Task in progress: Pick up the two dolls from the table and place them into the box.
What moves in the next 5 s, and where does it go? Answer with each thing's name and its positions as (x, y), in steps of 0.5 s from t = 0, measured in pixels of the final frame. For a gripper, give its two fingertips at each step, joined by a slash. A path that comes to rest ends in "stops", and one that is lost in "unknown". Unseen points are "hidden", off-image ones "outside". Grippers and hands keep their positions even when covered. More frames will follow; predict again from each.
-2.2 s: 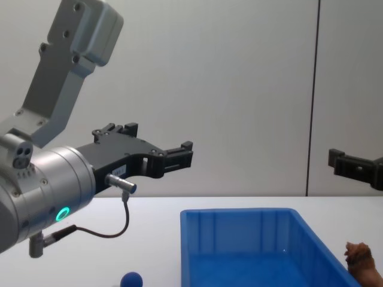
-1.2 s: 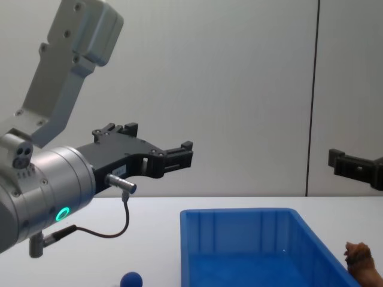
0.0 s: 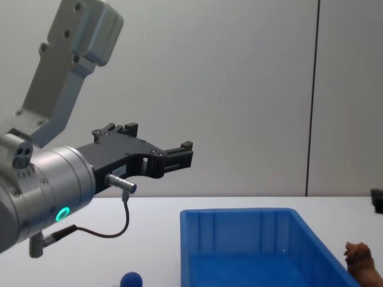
right gripper: (375, 196)/(382, 185) outside outside outside outside outside (309, 188)/(327, 180) (291, 201)/(324, 188) (273, 214)/(322, 196) (299, 232)/(340, 214) (337, 250)/(364, 235)

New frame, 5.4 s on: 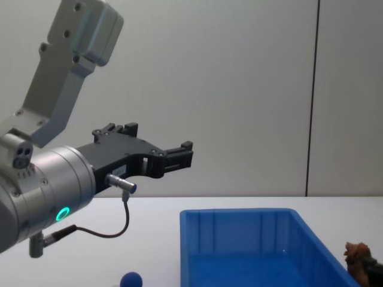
brown toy lion: (365, 269) (365, 269) (363, 267) (356, 250) (342, 195) (299, 188) (255, 250) (256, 255) stops
left gripper: (132, 129)/(188, 148) (132, 129)/(188, 148) (132, 129)/(188, 148) (132, 129)/(188, 148) (132, 129)/(188, 148) (132, 129)/(188, 148) (132, 129)/(188, 148) (131, 130)/(187, 149) (128, 135)/(183, 153) (122, 147)/(178, 164) (110, 184)/(166, 198)
right gripper: (367, 265)/(382, 251) outside outside outside (332, 213)/(354, 204) (295, 194)/(320, 184) (272, 203)/(314, 190) (299, 202)/(351, 188) (329, 203)/(369, 190) (354, 203)/(382, 191) (357, 203)/(382, 191)

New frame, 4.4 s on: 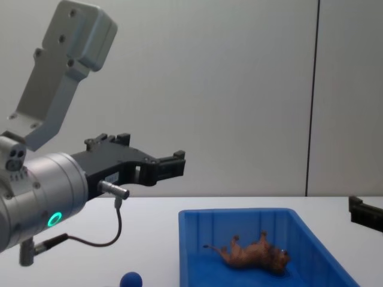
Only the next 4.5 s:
blue rounded doll: (131, 282) (131, 282) (131, 282) (131, 282) hidden (132, 281) (138, 269) (153, 236) (203, 249) (254, 262)
left gripper: (124, 139)/(180, 157) (113, 176)/(169, 191) (101, 213)/(157, 226) (96, 245)/(152, 255) (106, 265)/(156, 275) (124, 276)/(156, 284) (130, 262)/(151, 266) (143, 211)/(165, 214) (183, 173)/(216, 177) (222, 135)/(268, 141)

